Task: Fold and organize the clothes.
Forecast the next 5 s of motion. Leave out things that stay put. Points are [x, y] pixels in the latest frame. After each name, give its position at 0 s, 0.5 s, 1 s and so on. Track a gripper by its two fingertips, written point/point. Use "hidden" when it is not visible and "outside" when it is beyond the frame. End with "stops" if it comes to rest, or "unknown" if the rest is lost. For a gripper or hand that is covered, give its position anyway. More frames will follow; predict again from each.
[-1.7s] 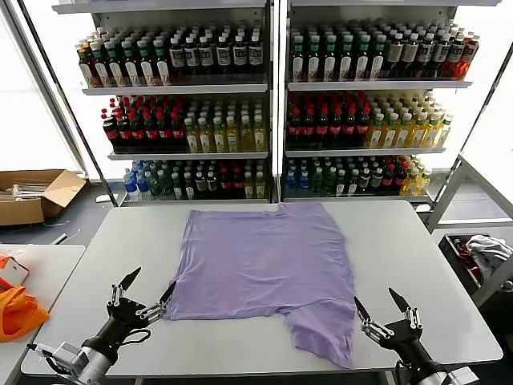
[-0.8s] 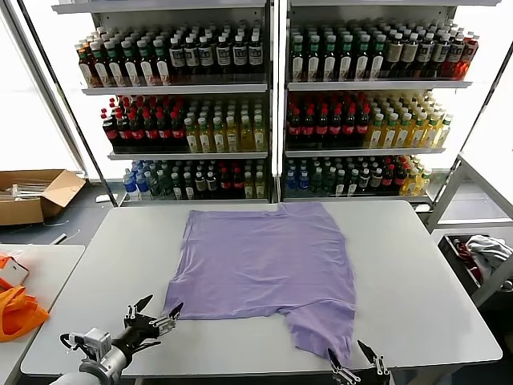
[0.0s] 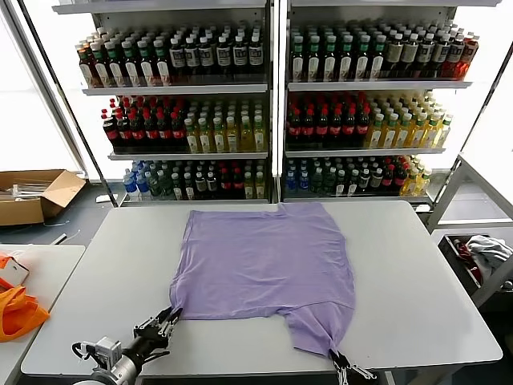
purple T-shirt: [268, 270] [267, 276] [267, 282] [266, 288] [264, 276] [261, 263] [260, 261] [260, 261] [260, 261] [259, 263] [256, 273]
robot's left gripper: [173, 310]/[180, 311] [175, 310]/[177, 310] [169, 316]/[171, 316] [169, 328]/[171, 329] [177, 296]/[179, 297] [170, 270]/[172, 271] [164, 267]/[172, 269] [149, 277]/[174, 281] [159, 286]/[183, 289] [168, 291]/[175, 292] [163, 301]/[165, 301]
robot's right gripper: [333, 349]/[331, 350] [336, 335]/[334, 336] [343, 341]/[341, 343] [344, 341]/[342, 343] [345, 285]/[342, 286] [332, 258]/[330, 258] [326, 255]/[314, 259] [355, 273]/[326, 278] [349, 285]/[331, 287] [342, 292]/[339, 292] [344, 301]/[341, 302]

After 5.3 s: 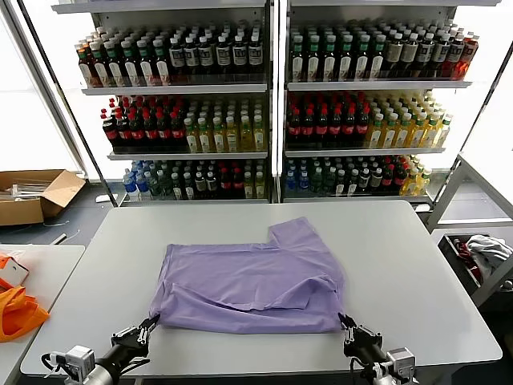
purple T-shirt: [252, 285] [246, 304] [246, 304] [246, 304] [246, 304] [246, 304] [243, 303] [240, 302] [239, 302] [239, 319] [240, 322]
robot's left gripper: [156, 317]/[158, 317] [137, 339]/[143, 340] [115, 314]/[141, 319] [136, 271]/[162, 281] [152, 253]/[175, 262] [156, 255]/[175, 261] [163, 261]/[168, 263] [159, 258]/[161, 259] [161, 256]/[162, 257] [150, 289]/[151, 290] [137, 303]/[148, 310]
robot's right gripper: [339, 324]/[336, 324] [343, 329]/[334, 332] [353, 275]/[328, 286] [337, 231]/[314, 240] [317, 227]/[296, 233] [309, 232]/[292, 236] [296, 234]/[292, 235] [297, 224]/[295, 224] [309, 243]/[308, 243] [322, 283]/[320, 284] [342, 281]/[329, 285]

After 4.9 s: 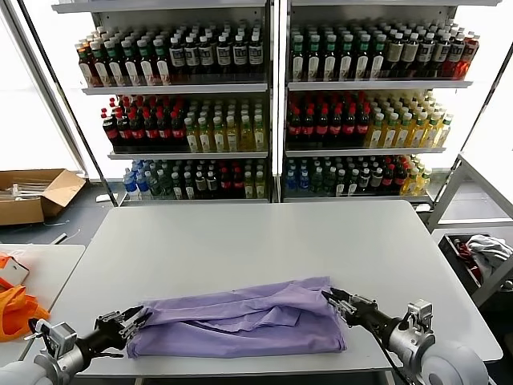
purple T-shirt: [240, 322] [240, 322] [240, 322] [237, 319] [235, 317] [192, 310] [176, 305] [181, 306] [190, 310] [193, 311] [194, 311]
robot's left gripper: [143, 306]/[150, 311] [116, 288]/[145, 295] [120, 316]/[154, 311] [143, 331]/[159, 327] [153, 318]/[155, 317] [104, 292]/[106, 292] [88, 251]/[91, 251] [173, 275]/[175, 276] [211, 299]/[216, 300] [176, 273]/[202, 278] [138, 281]/[170, 283]
robot's right gripper: [334, 286]/[324, 290] [397, 257]/[368, 264] [422, 264]/[390, 270] [426, 263]/[393, 269] [422, 260]/[389, 266] [419, 259]/[386, 265] [415, 260]/[382, 267] [416, 261]/[382, 269] [411, 263]/[376, 272] [404, 263]/[369, 272] [399, 266]/[365, 276]

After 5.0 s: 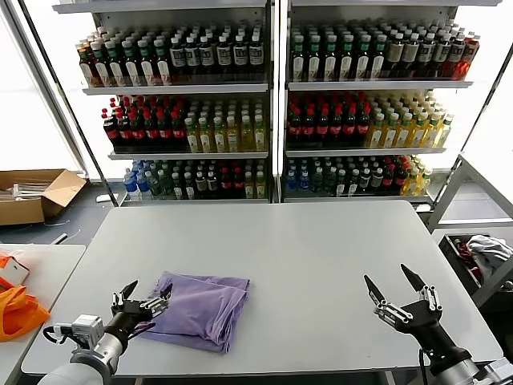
purple T-shirt: [194, 311] [194, 311] [193, 311] [193, 311] [193, 311] [190, 311] [119, 296] [106, 287] [162, 290] [220, 296] [233, 302]
robot's left gripper: [138, 281]/[170, 283] [149, 294]/[174, 294] [154, 293]/[162, 293] [145, 289]/[163, 288] [152, 294]/[169, 293] [159, 294]/[161, 294] [85, 278]/[87, 278] [72, 255]/[74, 255] [205, 297]/[207, 296] [252, 271]/[257, 269] [237, 262]/[257, 257]
robot's right gripper: [399, 266]/[365, 276] [400, 268]/[365, 278] [398, 268]/[364, 278] [397, 268]/[362, 279] [399, 267]/[364, 277] [403, 266]/[368, 275] [399, 264]/[365, 273] [399, 267]/[365, 276] [403, 272]/[368, 280] [372, 288]/[339, 297] [319, 293]/[291, 298]

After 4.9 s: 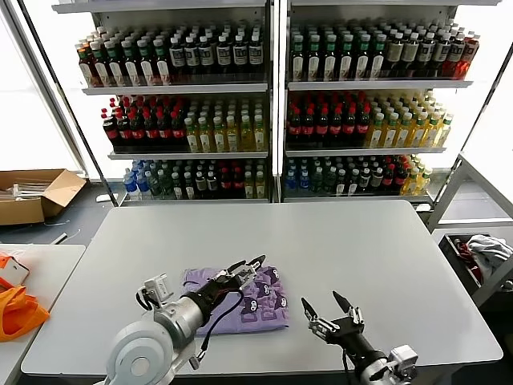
purple T-shirt: [233, 302] [233, 302] [229, 303] [249, 304] [259, 307] [260, 307] [260, 307] [260, 307] [260, 307] [262, 308] [265, 308]
robot's left gripper: [246, 263]/[262, 258] [211, 264]/[235, 258] [202, 262]/[225, 256] [198, 258]/[220, 251] [196, 258]/[219, 251] [195, 260]/[218, 253] [195, 259]/[218, 253] [196, 261]/[219, 255] [199, 258]/[222, 253] stops
robot's right gripper: [330, 293]/[301, 299] [284, 295]/[258, 297] [271, 297]/[260, 297] [290, 296]/[287, 296] [314, 291]/[300, 293] [300, 283]/[271, 290] [294, 285]/[264, 293] [273, 277]/[244, 288] [258, 276]/[228, 289] [257, 284]/[229, 299] [293, 243]/[261, 254]

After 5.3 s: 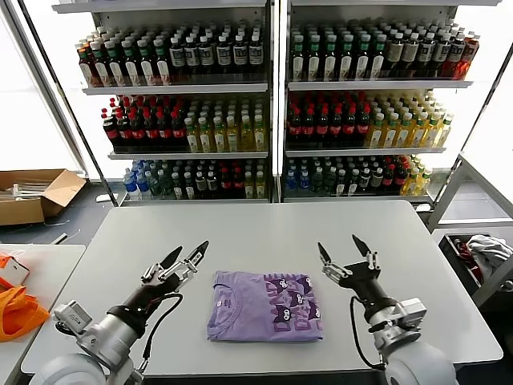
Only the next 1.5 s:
robot's left gripper: [183, 249]/[207, 244] [137, 246]/[166, 243] [107, 246]/[143, 248] [97, 246]/[135, 250]
robot's right gripper: [349, 236]/[316, 243] [425, 257]/[390, 257] [441, 265]/[404, 265] [442, 264]/[405, 265]

